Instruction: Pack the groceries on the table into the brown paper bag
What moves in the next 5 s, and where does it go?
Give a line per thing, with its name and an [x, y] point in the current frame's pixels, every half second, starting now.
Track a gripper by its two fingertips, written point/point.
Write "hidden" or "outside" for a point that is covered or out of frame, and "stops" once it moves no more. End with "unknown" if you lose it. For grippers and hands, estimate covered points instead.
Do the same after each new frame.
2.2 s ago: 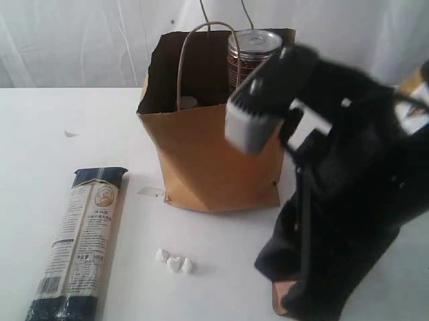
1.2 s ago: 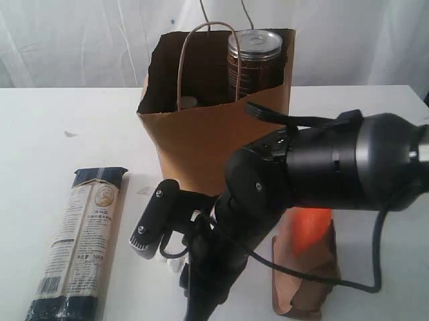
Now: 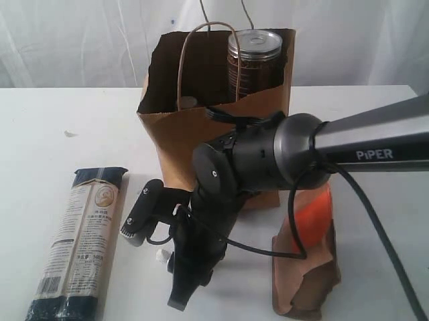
small white lump: hidden hidden hidden hidden [195, 159] [239, 34] hidden [198, 62] hidden hidden hidden
robot's right gripper: [181, 288]/[191, 260] [183, 293]/[192, 266] [187, 281]/[190, 273] [188, 260]/[191, 254] [173, 163]/[177, 157] [237, 49]/[243, 44] outside [204, 21]/[212, 17] outside outside [277, 187]/[305, 157]

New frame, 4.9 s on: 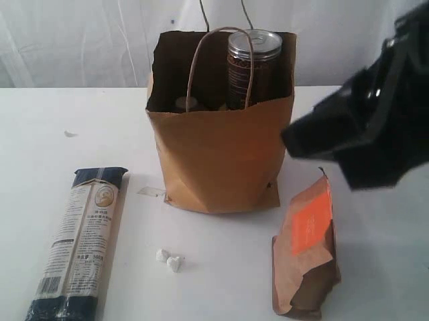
robot's right gripper: [284, 142]/[315, 116] [230, 275]/[251, 235] [190, 320]/[207, 280] [161, 298]/[178, 264] [151, 293]/[167, 262] [164, 284]/[179, 255] [167, 277]/[184, 250] [164, 289]/[182, 263] [161, 285]/[179, 259] [159, 283]/[178, 258] [164, 274]/[172, 264]

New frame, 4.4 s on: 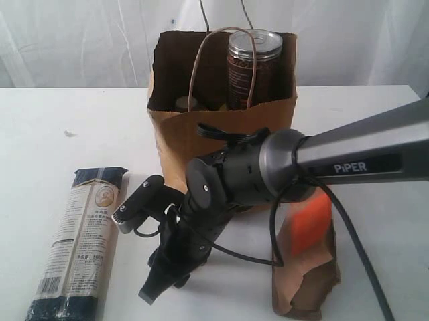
robot's right gripper: [160, 284]/[178, 259] [163, 273]/[172, 263] [162, 255]/[169, 246] [148, 162]/[156, 154] [176, 101]/[185, 93] [151, 15]/[160, 7] outside [187, 40]/[195, 35] [170, 35]/[199, 18] [68, 6]/outside [19, 150]/[56, 116]

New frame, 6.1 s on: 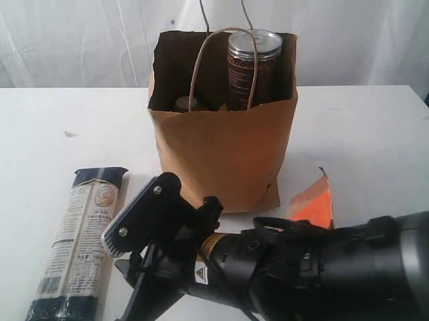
robot's right gripper: [120, 268]/[144, 239] [145, 269]/[167, 246] [142, 263]/[164, 241] [158, 258]/[180, 241] [151, 268]/[173, 249] [152, 264]/[166, 252] [141, 268]/[168, 246] [140, 274]/[163, 254] [153, 266]/[162, 259] [128, 252]/[138, 242] [64, 74]/[78, 65]

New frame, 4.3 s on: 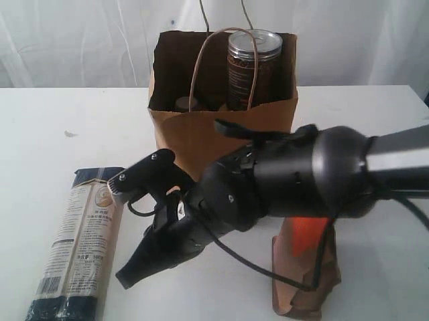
brown pouch with orange label: [306, 249] [306, 249] [306, 249] [306, 249] [306, 249] [306, 249] [306, 249] [306, 249] [306, 249] [329, 210] [352, 145]
robot's right gripper: [151, 254]/[159, 247] [75, 190]/[88, 177] outside [160, 31]/[175, 24] outside outside [249, 167]/[273, 132] [319, 182]/[356, 162] [294, 224]/[345, 210] [292, 240]/[318, 232] [352, 141]/[373, 136]

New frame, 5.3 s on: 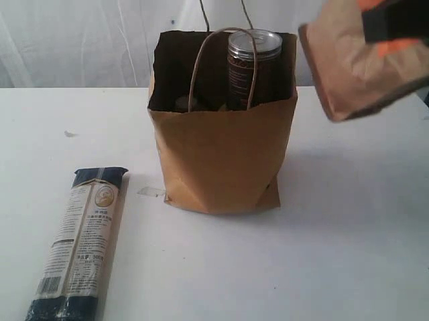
brown pouch with orange label: [365, 43] [278, 13] [223, 25] [213, 53] [214, 63] [217, 109] [220, 141] stops
robot's right gripper: [381, 10]/[404, 4] outside outside [196, 5]/outside [197, 28]/[210, 19] [185, 25]/[216, 6] outside outside outside [411, 39]/outside [365, 190]/[383, 176]

